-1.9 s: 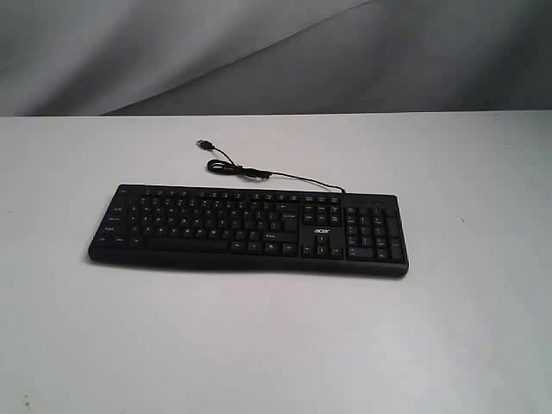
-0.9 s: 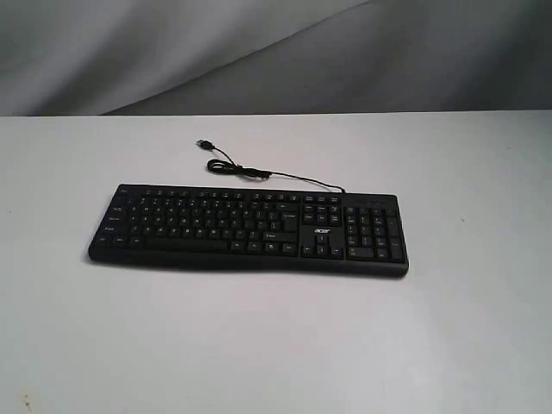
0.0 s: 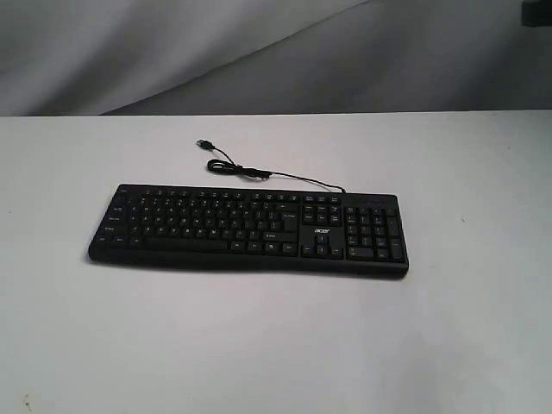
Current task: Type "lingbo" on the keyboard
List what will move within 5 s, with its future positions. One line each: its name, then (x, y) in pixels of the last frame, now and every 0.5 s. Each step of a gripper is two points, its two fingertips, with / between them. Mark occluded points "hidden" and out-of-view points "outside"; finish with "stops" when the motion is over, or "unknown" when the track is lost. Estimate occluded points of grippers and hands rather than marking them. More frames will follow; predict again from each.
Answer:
robot's right gripper: outside (272, 196)/(272, 196) (223, 213)/(223, 213) (228, 222)/(228, 222) (230, 224)/(230, 224) (227, 209)/(227, 209) (212, 205)/(212, 205) (213, 209)/(213, 209) (216, 210)/(216, 210) (209, 208)/(209, 208) (190, 226)/(190, 226)

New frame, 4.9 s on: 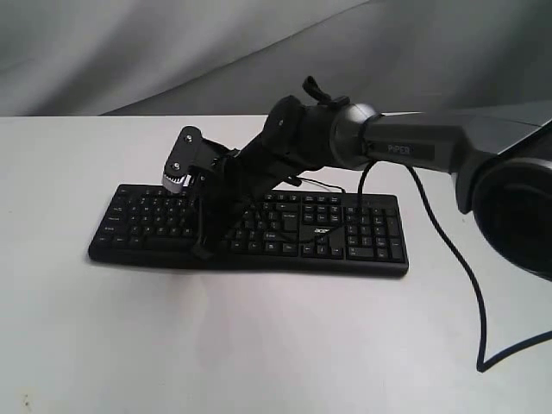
robot's right gripper: (190, 226)/(190, 226) (193, 231)/(193, 231) (195, 232)/(195, 232) (178, 205)/(178, 205) (177, 214)/(177, 214) (177, 216)/(177, 216) (179, 220)/(179, 220) (181, 226)/(181, 226) (182, 231)/(182, 231) (203, 208)/(203, 208) (219, 205)/(219, 205)

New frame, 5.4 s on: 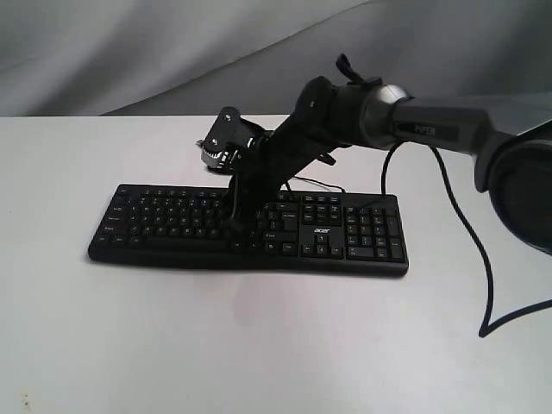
robot's right gripper: (228, 203)/(228, 203) (228, 207)/(228, 207) (227, 209)/(227, 209) (214, 159)/(214, 159) (252, 25)/(252, 25) outside outside outside outside outside outside

